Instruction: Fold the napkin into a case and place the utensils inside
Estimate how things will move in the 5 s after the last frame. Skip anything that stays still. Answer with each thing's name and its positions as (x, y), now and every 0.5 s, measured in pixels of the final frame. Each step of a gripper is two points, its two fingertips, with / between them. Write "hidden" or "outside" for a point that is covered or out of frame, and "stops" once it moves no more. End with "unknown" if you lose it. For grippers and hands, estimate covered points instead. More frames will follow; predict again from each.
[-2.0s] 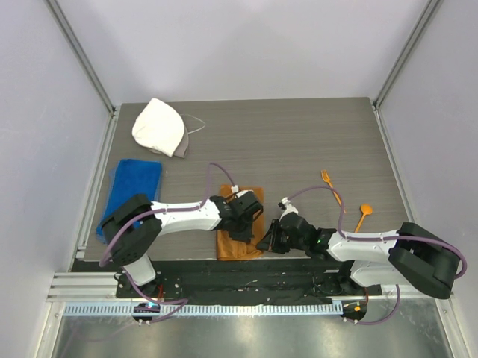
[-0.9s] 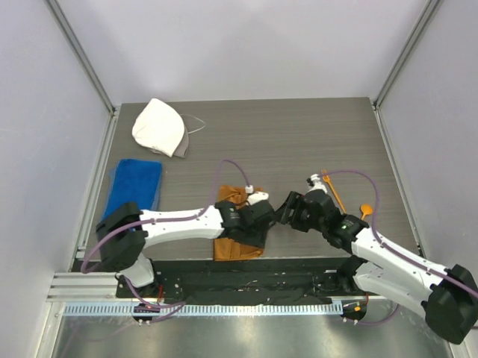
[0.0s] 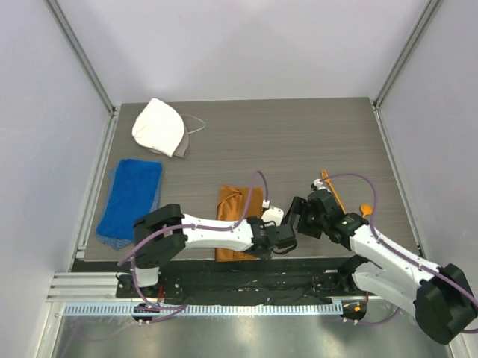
orange cloth napkin: (239, 224) (238, 223) (238, 222) (238, 222) (238, 223) (238, 223) (238, 224) (238, 224) (239, 224) (246, 223) (249, 223)
robot's left gripper: (258, 250)/(259, 251) (253, 247)/(253, 247) (255, 244)/(255, 244) (256, 242)/(256, 242) (255, 241)/(256, 242) (257, 240)/(258, 240) (258, 237)/(259, 237) (258, 237)/(258, 237) (256, 235)/(260, 235) (234, 202)/(237, 201) (235, 205)/(235, 205)
robot's right gripper: (281, 224)/(299, 230) (258, 210)/(275, 217) (254, 207)/(263, 211) (251, 196)/(259, 198) (252, 198)/(265, 202) (251, 197)/(258, 199) (250, 195)/(257, 197) (249, 200)/(260, 204) (250, 201)/(251, 202) (252, 198)/(252, 198) (250, 195)/(251, 195)

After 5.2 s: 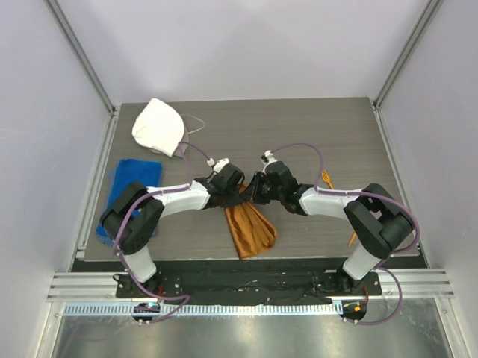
robot's left gripper: (239, 203)/(239, 202) (235, 205)/(236, 205) (227, 213)/(228, 213) (230, 211)/(230, 210) (236, 204)/(236, 204) (240, 199)/(241, 199) (239, 200)/(239, 200) (241, 198)/(241, 197) (238, 198)/(239, 198) (238, 202)/(238, 202) (235, 202)/(236, 202)
robot's right gripper: (240, 198)/(241, 198) (241, 203)/(241, 203) (239, 202)/(242, 203) (245, 195)/(253, 195) (249, 190)/(258, 190) (250, 190)/(254, 190) (249, 190)/(252, 190) (245, 186)/(245, 186) (246, 193)/(246, 193) (241, 196)/(242, 197) (238, 201)/(238, 201)

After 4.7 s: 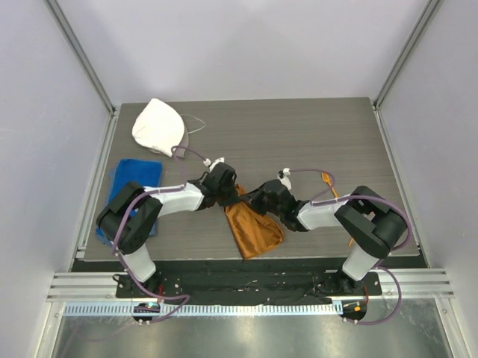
orange cloth napkin: (252, 222) (250, 225) (251, 224) (252, 224) (251, 225) (248, 226) (246, 227) (244, 227) stops
robot's left gripper: (239, 200)/(240, 200) (233, 201)/(234, 201) (235, 204)/(237, 203) (237, 208)/(238, 207) (238, 211)/(238, 211) (241, 210)/(242, 210) (237, 211)/(240, 210) (241, 195)/(254, 192) (239, 199)/(241, 199) (232, 202)/(233, 201) (233, 201)/(234, 201)
robot's right gripper: (241, 199)/(241, 199) (240, 202)/(241, 202) (251, 189)/(261, 194) (254, 203)/(265, 204) (260, 210)/(260, 210) (242, 213)/(242, 213) (245, 215)/(245, 215) (243, 215)/(243, 215) (240, 216)/(242, 217) (235, 219)/(244, 219) (228, 228)/(238, 227)

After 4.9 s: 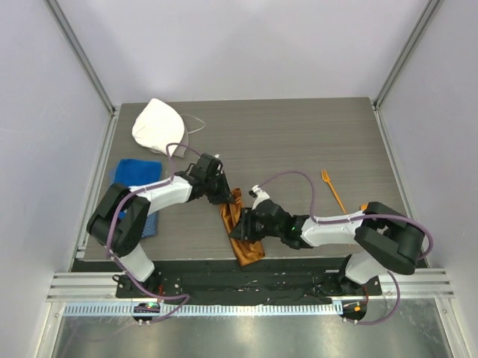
robot's left gripper: (234, 201)/(234, 201) (234, 200)/(234, 200) (229, 201)/(236, 199) (226, 197)/(234, 193) (223, 195)/(231, 191) (225, 195)/(235, 190) (227, 196)/(232, 194) (224, 196)/(233, 192) (226, 195)/(231, 192) (226, 198)/(229, 197) (224, 199)/(228, 197)
robot's right gripper: (230, 234)/(238, 234) (230, 207)/(241, 205) (229, 209)/(236, 207) (231, 206)/(240, 203) (227, 202)/(236, 198) (229, 207)/(231, 206) (230, 207)/(231, 206) (230, 198)/(238, 196) (233, 207)/(240, 205) (233, 210)/(238, 208) (235, 211)/(235, 211)

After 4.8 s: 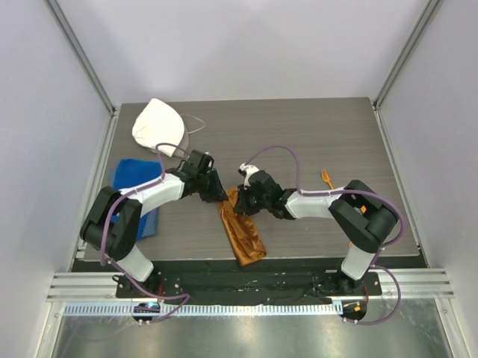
robot's left gripper: (225, 199)/(227, 198) (222, 198)/(229, 195) (220, 196)/(230, 191) (224, 198)/(227, 196) (226, 197)/(226, 196) (229, 194)/(230, 194) (215, 189)/(218, 188) (221, 201)/(224, 201) (221, 206)/(226, 207) stops
robot's right gripper: (235, 210)/(236, 210) (233, 209)/(233, 209) (234, 212)/(234, 212) (233, 213)/(236, 212) (225, 204)/(232, 201) (229, 201)/(230, 201) (234, 204)/(234, 204) (234, 204)/(235, 204) (234, 205)/(234, 204) (232, 205)/(232, 205) (226, 213)/(226, 213)

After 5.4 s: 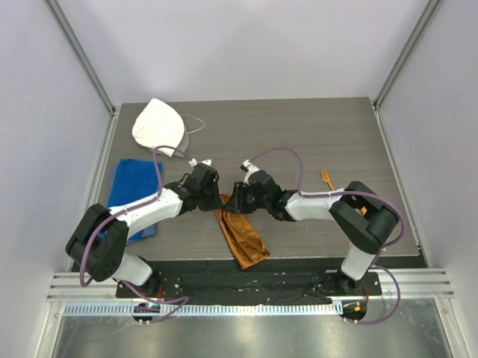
robot's left gripper: (222, 206)/(222, 206) (222, 206)/(222, 206) (221, 206)/(221, 206) (221, 204)/(221, 204) (220, 205)/(220, 205) (220, 205)/(220, 205) (221, 206)/(221, 206) (219, 205)/(219, 205) (216, 209)/(216, 209) (206, 205)/(211, 203) (208, 207)/(214, 205)
robot's right gripper: (225, 209)/(229, 209) (224, 206)/(232, 205) (226, 203)/(226, 203) (221, 211)/(221, 211) (221, 207)/(228, 206) (226, 206)/(228, 206) (221, 211)/(222, 211) (219, 208)/(221, 208) stops

